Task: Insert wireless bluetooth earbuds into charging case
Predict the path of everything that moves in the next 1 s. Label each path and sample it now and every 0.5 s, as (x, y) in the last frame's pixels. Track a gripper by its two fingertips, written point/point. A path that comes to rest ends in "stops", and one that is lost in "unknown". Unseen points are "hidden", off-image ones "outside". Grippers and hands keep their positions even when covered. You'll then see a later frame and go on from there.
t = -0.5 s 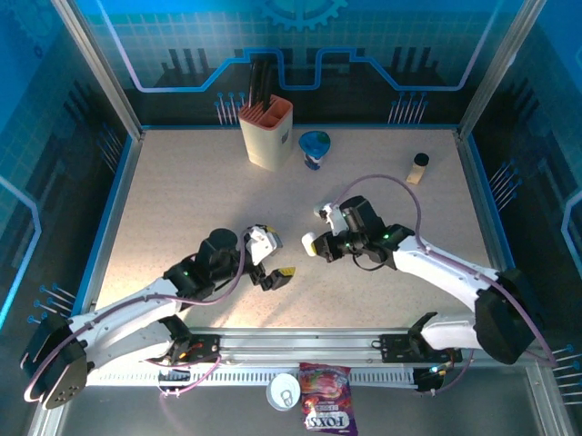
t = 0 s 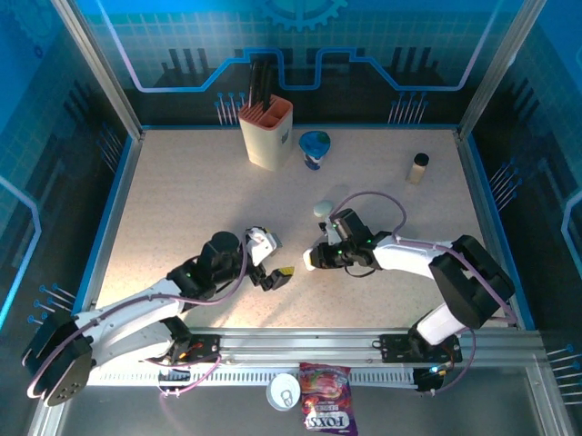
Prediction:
robot's left gripper: (276, 237)/(292, 266) (233, 213)/(262, 229) (193, 213)/(224, 218)
robot's right gripper: (313, 255)/(319, 255) (340, 198)/(366, 197) (378, 203)/(409, 200)

